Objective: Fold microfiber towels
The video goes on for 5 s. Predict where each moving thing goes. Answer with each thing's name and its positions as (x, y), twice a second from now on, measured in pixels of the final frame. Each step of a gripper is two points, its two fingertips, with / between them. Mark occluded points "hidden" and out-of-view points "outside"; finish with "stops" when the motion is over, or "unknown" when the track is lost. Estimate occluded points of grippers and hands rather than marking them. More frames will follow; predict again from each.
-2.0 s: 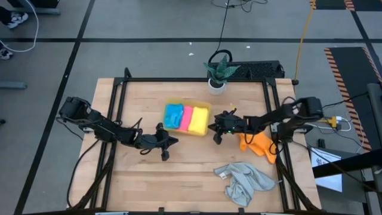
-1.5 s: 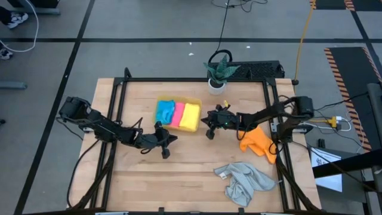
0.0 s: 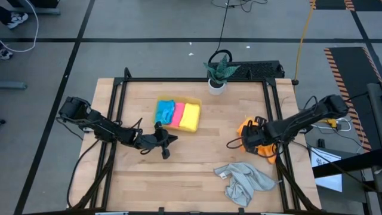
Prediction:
orange microfiber towel: (257, 139) (233, 146) (209, 153) (208, 147) (219, 135) (219, 135) (219, 136) (220, 138) (216, 145) (208, 152) (208, 153)
robot's left gripper: (178, 138)/(178, 139) (179, 139)/(179, 139) (181, 152)/(182, 153) (181, 153)/(181, 154) (182, 151)/(182, 152) (185, 152)/(185, 153) (189, 155)/(189, 156) (189, 154)/(189, 155) (190, 159)/(190, 160) (187, 170)/(187, 172) (195, 154)/(192, 165)
robot's right gripper: (249, 137)/(250, 133) (244, 129)/(244, 129) (212, 148)/(212, 148) (222, 134)/(222, 133) (231, 140)/(232, 134) (214, 154)/(213, 148) (208, 155)/(206, 148) (213, 160)/(212, 157) (206, 156)/(206, 156) (200, 143)/(200, 143) (205, 154)/(205, 154)

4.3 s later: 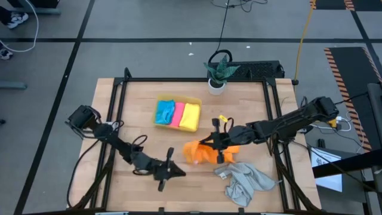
orange microfiber towel: (208, 152) (208, 153) (208, 153) (208, 153) (208, 153) (207, 152) (207, 152) (207, 152) (204, 157) (199, 166) (194, 169)
robot's left gripper: (186, 174)/(186, 176) (193, 156)/(192, 164) (198, 152)/(195, 163) (207, 159)/(203, 169) (206, 157)/(205, 161) (205, 160)/(205, 160) (189, 148)/(189, 148) (183, 144)/(183, 144) (183, 144)/(184, 144) (168, 155)/(168, 155) (151, 161)/(151, 162)
robot's right gripper: (199, 142)/(199, 142) (203, 152)/(203, 152) (207, 153)/(207, 153) (210, 156)/(210, 155) (209, 152)/(209, 152) (211, 146)/(211, 144) (230, 147)/(229, 141) (238, 150)/(237, 144) (234, 147)/(234, 146) (231, 143)/(231, 143) (238, 148)/(238, 148)

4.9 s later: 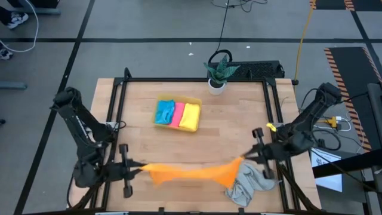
orange microfiber towel: (195, 173) (191, 155) (193, 146) (194, 143) (193, 139) (192, 139) (192, 139) (197, 145) (200, 147) (203, 149) (206, 149)
robot's left gripper: (151, 167)/(151, 167) (155, 144)/(156, 145) (161, 136)/(161, 136) (162, 123)/(163, 123) (160, 116)/(161, 117) (156, 119)/(160, 124) (161, 144)/(163, 148) (172, 172)/(172, 178) (181, 148)/(182, 152) (178, 155)/(178, 159) (183, 171)/(183, 176)
robot's right gripper: (243, 157)/(243, 157) (228, 129)/(228, 129) (228, 121)/(228, 121) (228, 119)/(228, 119) (227, 114)/(227, 114) (224, 126)/(225, 122) (217, 148)/(217, 146) (228, 140)/(228, 140) (223, 139)/(223, 139) (223, 142)/(223, 142) (226, 131)/(226, 131)

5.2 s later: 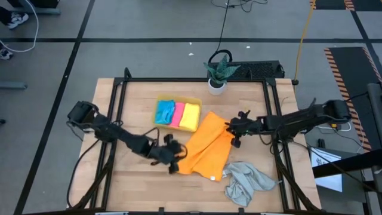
orange microfiber towel: (207, 148) (206, 148) (206, 149) (206, 149) (205, 148) (203, 146) (198, 147) (192, 149) (187, 150) stops
yellow plastic basket: (177, 113) (175, 105) (173, 97) (172, 94) stops
grey microfiber towel: (246, 182) (246, 182) (246, 182) (246, 182) (246, 182) (246, 182) (246, 182) (246, 182) (246, 182) (248, 177) (252, 169)
robot's left gripper: (184, 152)/(185, 157) (186, 126)/(188, 130) (179, 105)/(182, 109) (199, 120)/(201, 124) (207, 119)/(207, 119) (183, 120)/(183, 121) (168, 117)/(168, 117) (167, 121)/(168, 121) (164, 121)/(164, 121) (174, 136)/(174, 136) (176, 158)/(176, 159)
robot's right gripper: (226, 130)/(226, 130) (224, 133)/(225, 129) (223, 149)/(223, 144) (225, 148)/(225, 144) (226, 148)/(226, 144) (229, 146)/(230, 142) (222, 144)/(222, 140) (217, 148)/(218, 144) (225, 165)/(224, 161) (243, 180)/(243, 180) (244, 167)/(244, 167)

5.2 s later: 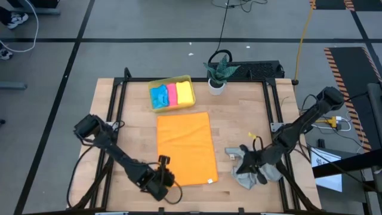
orange microfiber towel: (186, 150) (186, 150) (186, 150) (186, 150) (186, 150) (186, 150) (188, 154) (193, 159) (195, 157) (196, 154) (196, 153)
robot's left gripper: (172, 172)/(172, 173) (169, 190)/(165, 198) (162, 187)/(160, 192) (162, 184)/(162, 186) (162, 185)/(162, 186) (164, 180)/(161, 188) (162, 185)/(161, 187) (170, 201)/(170, 201) (170, 170)/(170, 171) (168, 141)/(168, 142) (170, 137)/(171, 137)
robot's right gripper: (237, 174)/(237, 174) (226, 185)/(223, 180) (220, 186)/(217, 182) (215, 178)/(213, 175) (214, 176)/(214, 176) (214, 176)/(214, 176) (215, 176)/(215, 176) (223, 196)/(223, 196) (225, 174)/(225, 174) (220, 147)/(220, 147) (223, 140)/(223, 140)

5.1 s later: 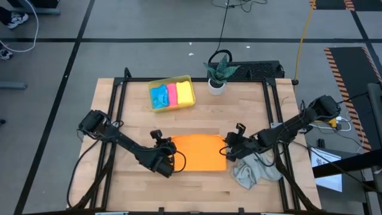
orange microfiber towel: (196, 153) (198, 155) (198, 156) (198, 156) (198, 155) (198, 155) (198, 155) (193, 154) (187, 155) (182, 156) (181, 154)
robot's left gripper: (171, 137)/(171, 137) (170, 167)/(170, 167) (171, 164)/(171, 165) (170, 140)/(170, 141) (170, 140)/(170, 140) (170, 138)/(171, 140) (169, 132)/(172, 138) (170, 136)/(171, 138) (161, 140)/(162, 140) stops
robot's right gripper: (223, 140)/(223, 140) (227, 174)/(227, 174) (223, 172)/(223, 172) (224, 147)/(224, 147) (221, 142)/(222, 141) (222, 142)/(224, 138) (220, 146)/(220, 144) (217, 156)/(217, 156) (210, 158)/(210, 158) (208, 142)/(208, 142) (209, 139)/(209, 139)

